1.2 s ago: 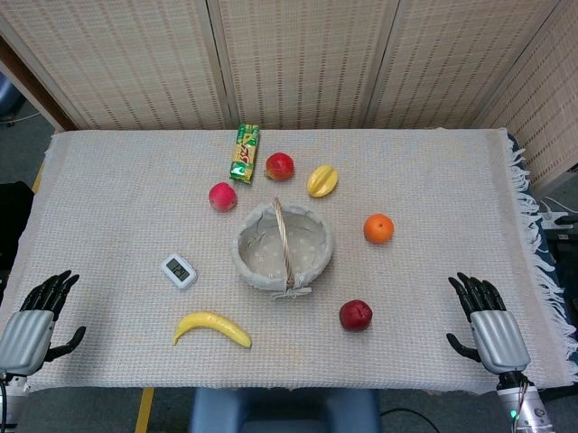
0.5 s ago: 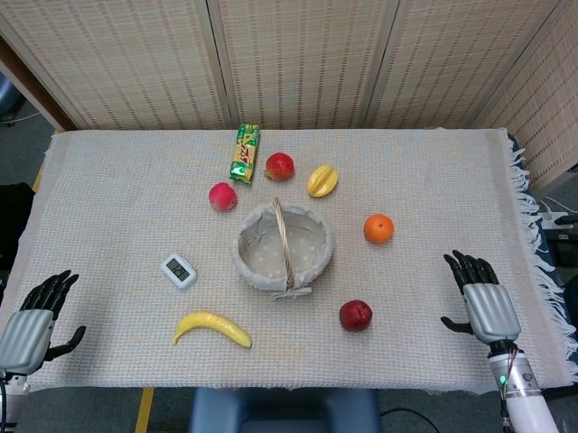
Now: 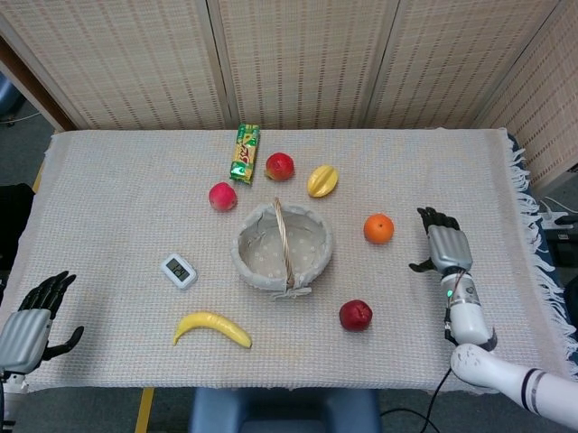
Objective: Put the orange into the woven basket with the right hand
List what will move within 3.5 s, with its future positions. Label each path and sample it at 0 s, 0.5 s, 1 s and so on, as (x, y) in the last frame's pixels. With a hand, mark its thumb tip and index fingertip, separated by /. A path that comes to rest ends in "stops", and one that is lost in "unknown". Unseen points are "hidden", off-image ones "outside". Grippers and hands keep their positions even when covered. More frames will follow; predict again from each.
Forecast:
orange: (378, 228) (378, 228) (377, 227) (373, 220) (347, 216) (323, 227) (292, 239) (275, 242)
right robot hand: (410, 265)/(417, 208) (377, 253)/(384, 199) (375, 244)/(382, 199) (362, 232)/(368, 199) (336, 229)/(339, 197) (314, 243)/(313, 199) (314, 254)/(312, 198) (349, 266)/(344, 206)

